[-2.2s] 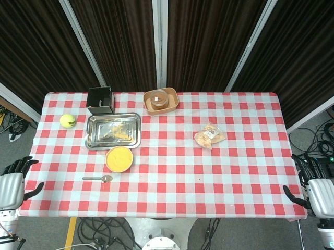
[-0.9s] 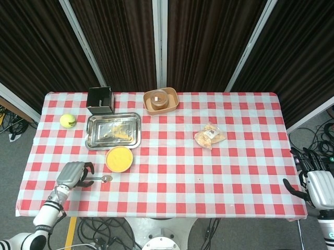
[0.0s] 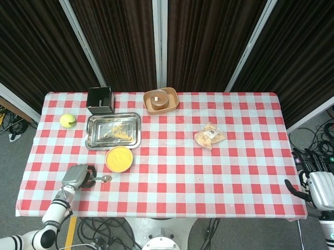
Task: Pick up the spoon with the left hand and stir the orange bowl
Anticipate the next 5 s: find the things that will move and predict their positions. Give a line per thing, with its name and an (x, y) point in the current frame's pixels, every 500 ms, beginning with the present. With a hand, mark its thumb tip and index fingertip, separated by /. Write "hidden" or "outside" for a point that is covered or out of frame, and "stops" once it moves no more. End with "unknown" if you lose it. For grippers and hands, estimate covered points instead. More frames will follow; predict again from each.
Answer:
metal spoon: (100, 179) (100, 179) (93, 170) (107, 158) (112, 159) stops
left hand: (94, 181)/(95, 176) (94, 181)/(94, 177) (88, 172)/(88, 168) (100, 159)/(102, 155) (105, 159)/(107, 155) (106, 159)/(107, 155) (104, 158)/(106, 154) stops
right hand: (286, 180)/(292, 152) (287, 180)/(293, 152) (289, 179)/(297, 151) (291, 179)/(298, 151) stops

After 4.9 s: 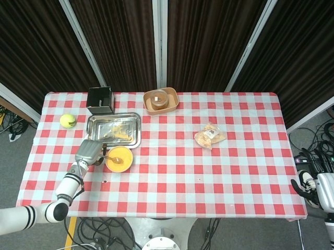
metal spoon: (111, 159) (111, 156) (111, 153) (111, 151) (112, 152) (115, 157) (113, 154) (112, 153) (114, 156) (111, 152) (109, 154)
left hand: (103, 158)/(104, 155) (103, 155)/(104, 151) (105, 152)/(107, 146) (107, 150)/(110, 142) (109, 151)/(112, 144) (112, 156)/(116, 148) (108, 152)/(111, 144) (108, 153)/(112, 145) (110, 155)/(114, 149) (101, 151)/(104, 143) (103, 153)/(105, 145)

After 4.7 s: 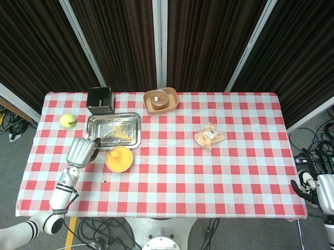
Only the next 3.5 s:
metal spoon: (107, 151) (110, 156) (112, 158) (113, 158) (115, 158) (112, 152) (110, 137) (112, 135)
left hand: (98, 150)/(100, 143) (106, 154)/(109, 147) (110, 156)/(115, 149) (112, 155)/(117, 148) (114, 156)/(120, 149) (109, 149)/(113, 142) (101, 136)/(101, 130) (103, 136)/(104, 122)

